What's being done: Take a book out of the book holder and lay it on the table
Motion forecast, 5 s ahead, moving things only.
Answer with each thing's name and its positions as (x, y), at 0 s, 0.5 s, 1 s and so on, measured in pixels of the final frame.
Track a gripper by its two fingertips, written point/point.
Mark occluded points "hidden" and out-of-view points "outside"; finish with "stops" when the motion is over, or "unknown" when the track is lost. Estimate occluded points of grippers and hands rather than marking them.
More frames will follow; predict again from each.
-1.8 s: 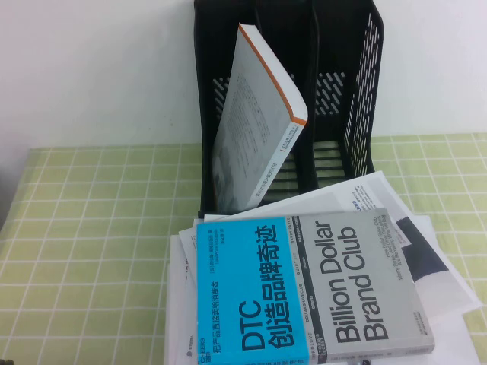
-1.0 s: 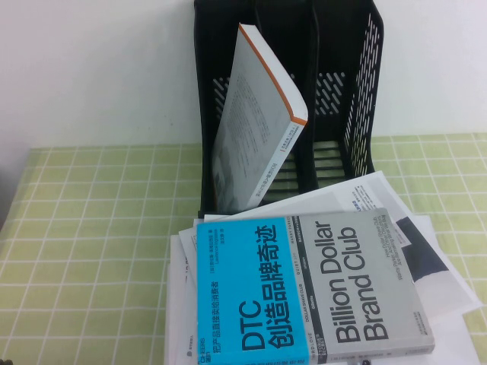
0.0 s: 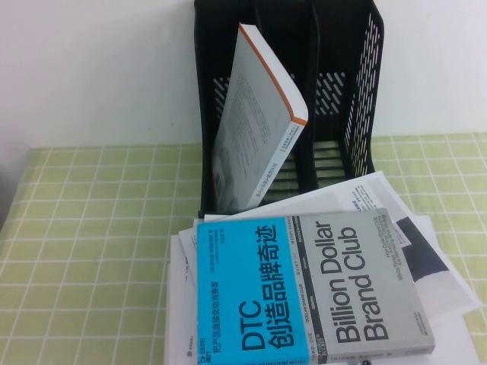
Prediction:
white ROS book with orange edges: (255, 122) (255, 122) (255, 122) (255, 122) (255, 122) (255, 122) (255, 122) (255, 122) (246, 119) (249, 118) (260, 75)
robot's left gripper: outside outside outside outside outside (121, 215)/(121, 215) (201, 148)/(201, 148) (207, 117)/(207, 117) (213, 131)/(213, 131) (220, 135)/(220, 135) (225, 132)/(225, 132)
robot's right gripper: outside outside outside outside outside (410, 197)/(410, 197) (366, 158)/(366, 158) (314, 162)/(327, 154) (258, 116)/(278, 108) (248, 122)/(256, 120) (272, 20)/(283, 13)

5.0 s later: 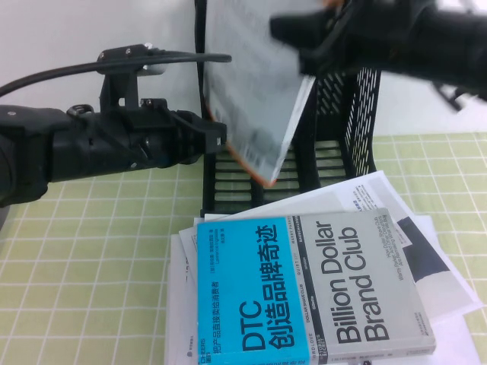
white ROS book with orange edges: (260, 75) (318, 88) (373, 120) (335, 190) (346, 263) (337, 252) (337, 261) (337, 268) stops
robot's left gripper: (225, 132)/(225, 132) (171, 51)/(171, 51) (115, 72)/(115, 72) (126, 97)/(126, 97) (126, 97)/(126, 97) (134, 111)/(134, 111) (136, 114)/(136, 114) (107, 174)/(107, 174) (37, 326)/(37, 326) outside (22, 321)/(22, 321)
robot's right gripper: (272, 20)/(283, 13) (338, 37)/(345, 15) (391, 88)/(395, 62) (267, 170)/(267, 149) (291, 332)/(289, 314) (251, 300)/(253, 282) outside/(215, 359) (309, 242)/(309, 241) outside outside outside

